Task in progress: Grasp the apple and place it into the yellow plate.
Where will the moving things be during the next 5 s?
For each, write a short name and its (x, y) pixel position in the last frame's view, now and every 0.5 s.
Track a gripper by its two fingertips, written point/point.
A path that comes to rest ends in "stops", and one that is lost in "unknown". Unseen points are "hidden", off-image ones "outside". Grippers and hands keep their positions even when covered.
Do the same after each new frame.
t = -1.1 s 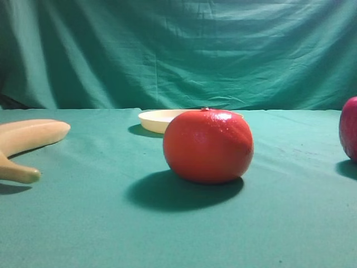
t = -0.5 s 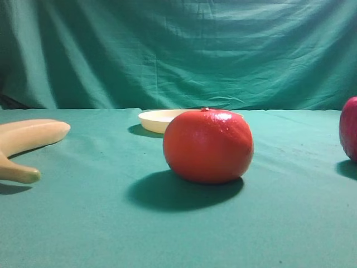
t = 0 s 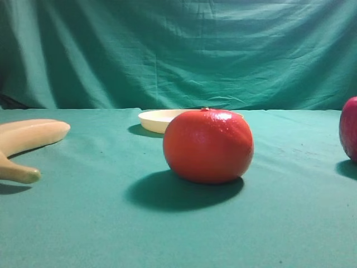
red apple: (356, 130) (356, 130) (356, 130) (356, 130) (356, 130) (356, 130) (346, 125) (277, 99) (209, 72) (196, 95) (196, 104)
black robot gripper: outside outside outside outside outside (345, 128)/(356, 124) (335, 134)/(348, 129) (261, 103)/(289, 98) (187, 73)/(231, 66) (175, 94)/(220, 89) (195, 25)/(219, 26)

